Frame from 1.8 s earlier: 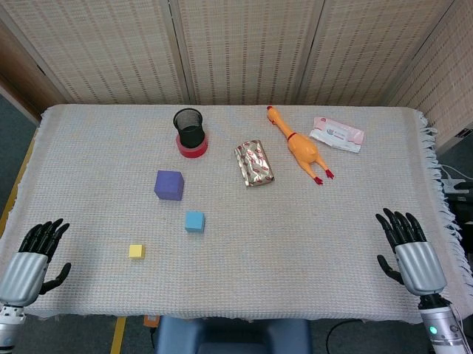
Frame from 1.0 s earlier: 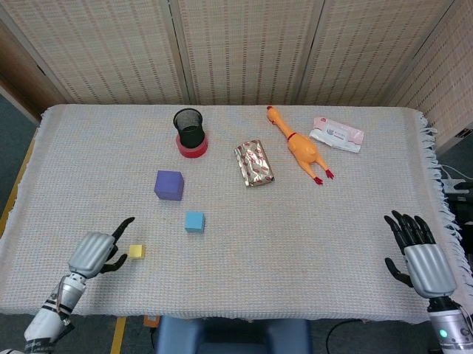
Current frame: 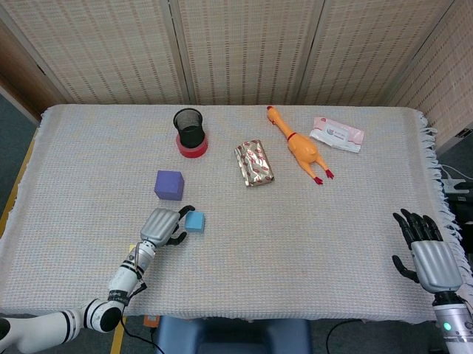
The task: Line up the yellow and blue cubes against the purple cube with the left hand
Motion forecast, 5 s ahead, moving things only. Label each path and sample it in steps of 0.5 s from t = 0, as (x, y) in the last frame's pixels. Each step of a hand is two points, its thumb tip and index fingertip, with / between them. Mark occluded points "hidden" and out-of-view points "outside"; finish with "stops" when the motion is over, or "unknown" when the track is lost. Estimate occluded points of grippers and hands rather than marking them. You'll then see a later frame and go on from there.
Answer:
blue cube: (194, 222) (196, 220) (181, 215) (173, 210) (170, 209) (167, 209) (163, 209) (161, 209) stops
left robot hand: (185, 233)/(194, 209) (192, 230)/(199, 209) (180, 225)/(186, 205) (171, 219)/(177, 199) (168, 218)/(174, 198) (165, 219)/(171, 198) (161, 218)/(166, 198) (158, 219)/(164, 198) (157, 219)/(164, 195) (155, 224)/(162, 201) (145, 239)/(152, 220)
right robot hand: (395, 257)/(394, 214) (396, 257)/(396, 214) (395, 258)/(394, 216) (395, 259)/(394, 217) (395, 260)/(393, 218) (393, 261)/(391, 219) (392, 262)/(389, 220) (391, 263)/(389, 221) (391, 263)/(389, 221) (390, 264)/(388, 222) (389, 266)/(386, 224)

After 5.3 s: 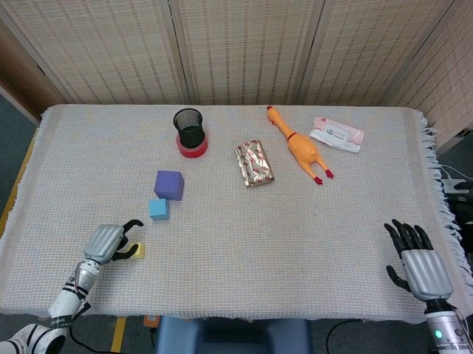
left robot hand: (136, 245)/(143, 225) (140, 239)/(147, 214) (147, 237)/(155, 212) (145, 231)/(153, 211) (145, 230)/(153, 210) (147, 242)/(154, 218) (155, 251)/(164, 229) (157, 251)/(166, 222) (152, 247)/(161, 216) stops

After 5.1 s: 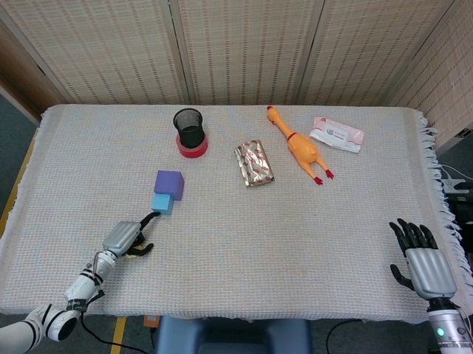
yellow cube: (135, 251) (135, 254) (135, 254) (135, 254) (135, 251) (138, 238) (150, 226) (157, 224) stops
left robot hand: (152, 244)/(160, 214) (147, 253)/(156, 221) (135, 261)/(143, 234) (130, 265)/(136, 244) (133, 258)/(138, 243) (136, 244)/(141, 230) (148, 232)/(153, 218) (155, 231)/(160, 217) (153, 233)/(158, 218) (145, 246)/(150, 230) (144, 257)/(151, 236)

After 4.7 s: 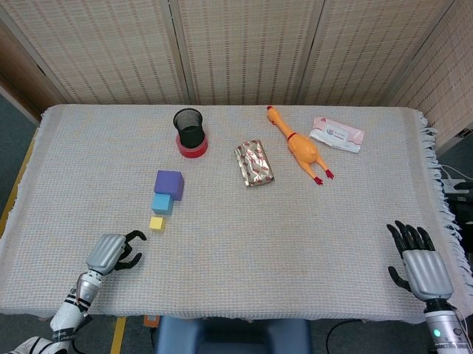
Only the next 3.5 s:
left robot hand: (140, 254)/(146, 239) (147, 259)/(154, 235) (151, 257)/(159, 231) (152, 254)/(161, 226) (150, 251)/(158, 225) (149, 251)/(157, 227) (134, 255)/(141, 231) (111, 258)/(115, 232)

